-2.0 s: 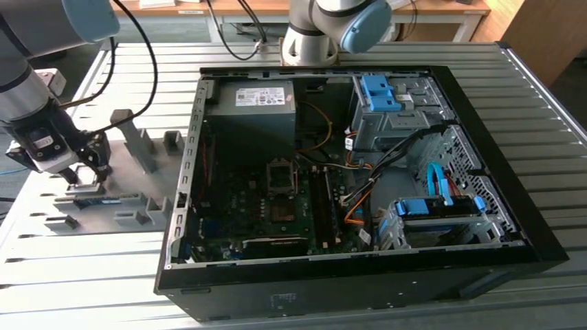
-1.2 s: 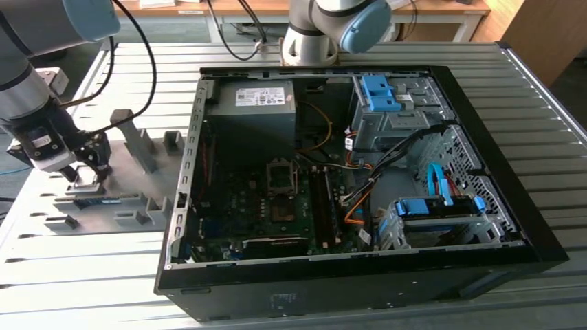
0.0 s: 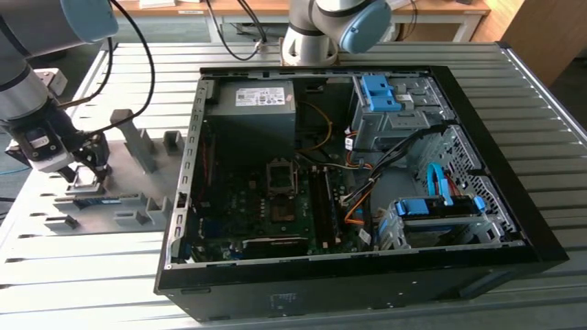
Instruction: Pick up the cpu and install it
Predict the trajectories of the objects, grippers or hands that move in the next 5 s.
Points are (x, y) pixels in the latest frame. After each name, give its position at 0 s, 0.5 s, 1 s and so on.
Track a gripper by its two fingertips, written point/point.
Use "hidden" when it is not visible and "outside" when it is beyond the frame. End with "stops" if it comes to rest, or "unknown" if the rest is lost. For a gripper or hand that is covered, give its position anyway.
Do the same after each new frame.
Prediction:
square silver CPU chip: (84, 175) (84, 175) (84, 175) (84, 175) (84, 175) (84, 175) (84, 175) (79, 170) (74, 164) (68, 159) (63, 153)
gripper: (105, 179)/(77, 182) (106, 179)/(78, 182) (106, 179)/(78, 182) (106, 179)/(78, 182) (103, 180)/(82, 182) (103, 180)/(82, 183) (103, 180)/(82, 183) (99, 175)/(77, 178) (92, 168)/(70, 170) (87, 162)/(64, 165) (82, 157)/(58, 159)

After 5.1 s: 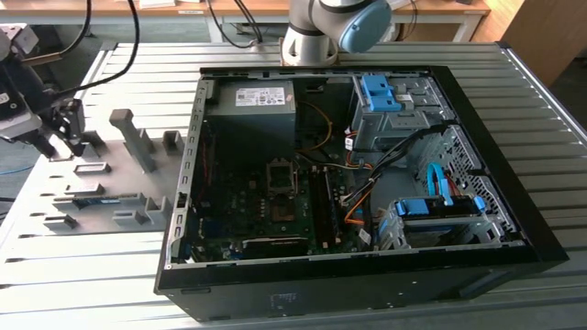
square silver CPU chip: (61, 151) (58, 147) (55, 144) (52, 141) (49, 138) (45, 134) (41, 130) (34, 122) (25, 113) (17, 104) (11, 98)
gripper: (81, 155)/(57, 158) (77, 151)/(53, 153) (75, 148)/(50, 150) (72, 145)/(47, 147) (69, 142)/(44, 144) (66, 138)/(40, 141) (63, 134)/(37, 137) (58, 129)/(31, 132) (53, 123)/(26, 125) (44, 113)/(16, 115) (34, 102)/(5, 104)

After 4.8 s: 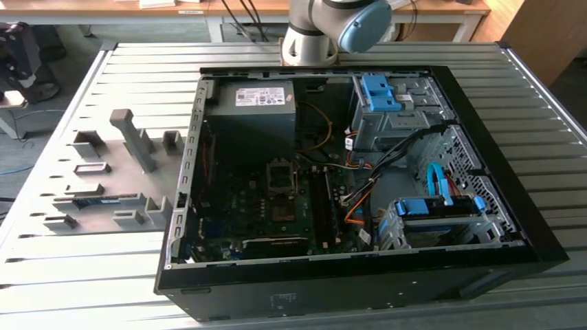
square silver CPU chip: (12, 99) (11, 98) (10, 96) (8, 95) (7, 93) (16, 93) (25, 93) (34, 93) (43, 93) (51, 93) (62, 93)
gripper: (37, 105)/(8, 107) (32, 99)/(2, 101) (31, 99)/(1, 101) (31, 99)/(1, 101) (33, 99)/(2, 102) (41, 99)/(11, 102) (49, 99)/(19, 102) (56, 99)/(26, 101) (64, 99)/(34, 101) (73, 98)/(43, 101) (84, 98)/(55, 100)

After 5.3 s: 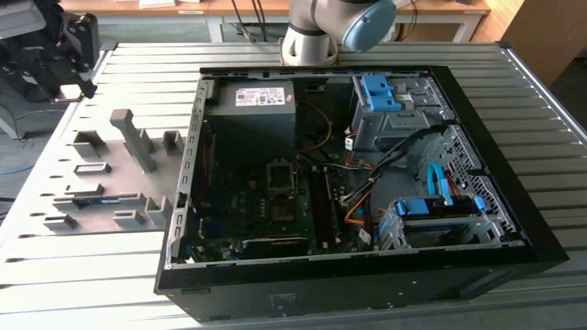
square silver CPU chip: (70, 93) (80, 92) (90, 92) (99, 92) (109, 92) (120, 92) (130, 91) (140, 91) (150, 91) (159, 91) (168, 90)
gripper: (91, 98)/(61, 100) (100, 97)/(71, 100) (110, 97)/(81, 99) (119, 97)/(90, 99) (128, 96)/(99, 99) (139, 96)/(110, 98) (149, 96)/(120, 98) (158, 95)/(130, 97) (167, 95)/(139, 97) (175, 95)/(146, 97) (183, 94)/(155, 96)

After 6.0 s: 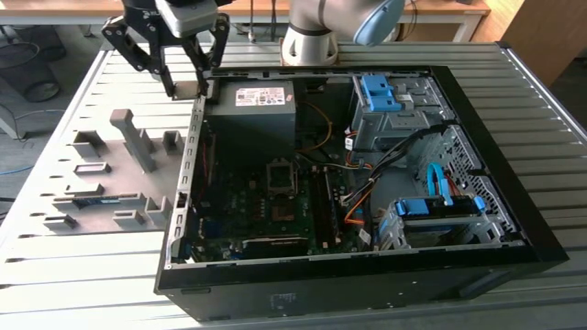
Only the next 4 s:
square silver CPU chip: (186, 90) (195, 90) (204, 90) (213, 90) (223, 90) (233, 89) (241, 89) (250, 89) (259, 89)
gripper: (203, 94)/(175, 96) (212, 94)/(184, 95) (220, 93)/(192, 95) (229, 93)/(201, 95) (238, 93)/(211, 95) (248, 92)/(221, 94) (257, 92)/(230, 94) (265, 92)/(238, 94) (274, 92)/(247, 93)

